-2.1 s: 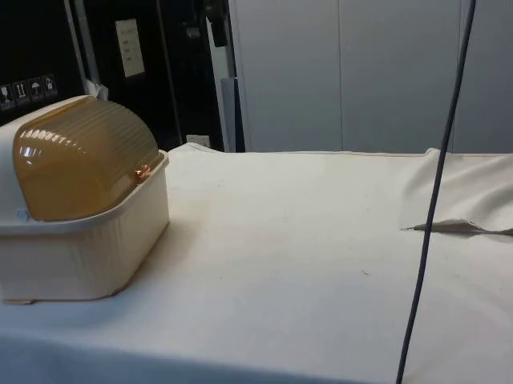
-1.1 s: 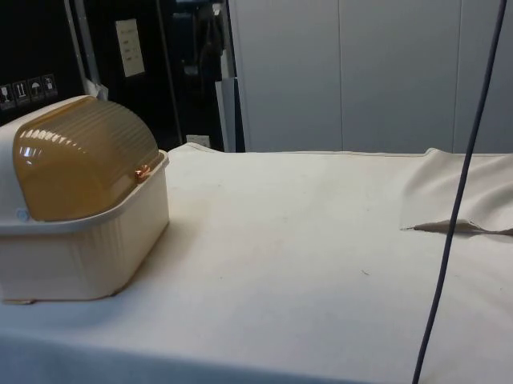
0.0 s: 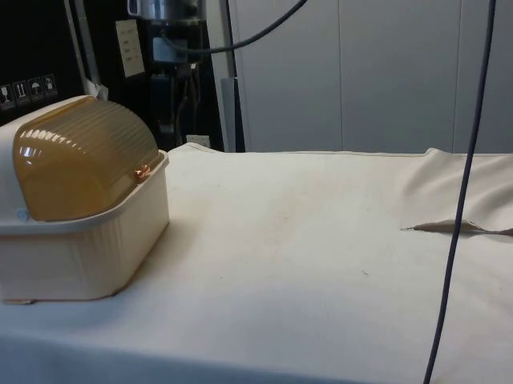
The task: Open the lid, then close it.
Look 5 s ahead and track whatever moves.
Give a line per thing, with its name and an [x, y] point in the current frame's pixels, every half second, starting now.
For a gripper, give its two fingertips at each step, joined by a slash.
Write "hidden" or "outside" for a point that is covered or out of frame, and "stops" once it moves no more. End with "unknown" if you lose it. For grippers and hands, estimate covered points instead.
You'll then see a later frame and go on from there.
black two-finger gripper: [169, 145]/[190, 130] [159, 167]/[178, 149] [151, 182]/[172, 162] [152, 185]/[171, 167] [157, 183]/[172, 169] [162, 179]/[168, 172] [161, 175]/[164, 173] [158, 174]/[161, 171] [156, 177]/[159, 174] [150, 177]/[153, 174] [147, 177]/[150, 174]

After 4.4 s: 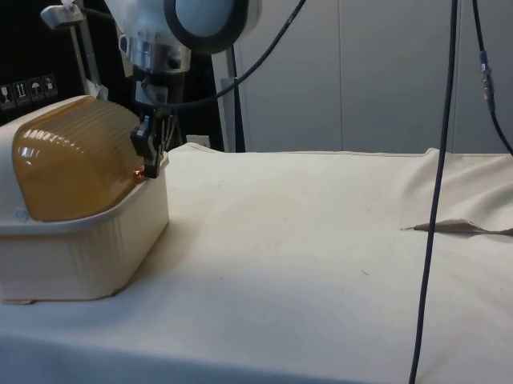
translucent amber lid: [83, 160] [80, 159] [77, 158] [71, 155] [66, 153] [60, 150] [54, 146] [48, 144] [43, 144] stops
black two-finger gripper: [151, 177]/[154, 174] [147, 177]/[151, 174] [144, 177]/[148, 174] [136, 167]/[140, 165] [127, 154]/[131, 152] [118, 142]/[122, 140] [103, 131]/[107, 130] [88, 123]/[92, 122] [75, 110]/[79, 108] [68, 85]/[72, 83] [63, 57]/[67, 56]

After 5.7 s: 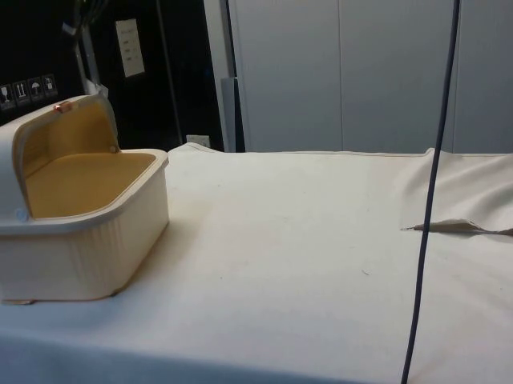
black two-finger gripper: [67, 50]/[71, 49] [68, 52]/[76, 49] [61, 51]/[83, 44] [51, 44]/[81, 37] [36, 42]/[67, 36] [26, 47]/[59, 40] [25, 63]/[57, 54] [26, 82]/[56, 73] [32, 94]/[50, 87] [39, 98]/[43, 96] [39, 105]/[44, 104]

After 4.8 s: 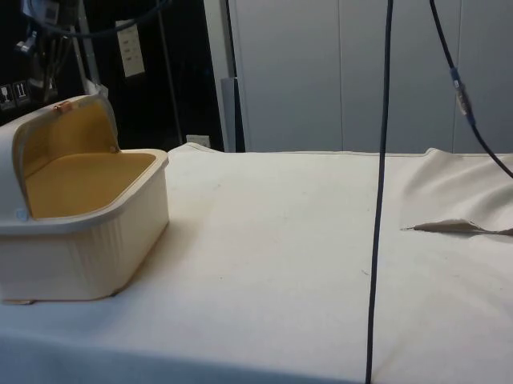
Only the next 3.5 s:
translucent amber lid: [42, 144] [42, 144] [47, 144] [55, 146] [63, 150] [75, 155] [83, 160] [83, 160]
black two-finger gripper: [37, 102]/[42, 101] [42, 110]/[46, 108] [55, 112]/[60, 110] [73, 119]/[78, 117] [94, 126]/[99, 125] [117, 142]/[122, 141] [136, 154]/[141, 153] [157, 155]/[162, 153]

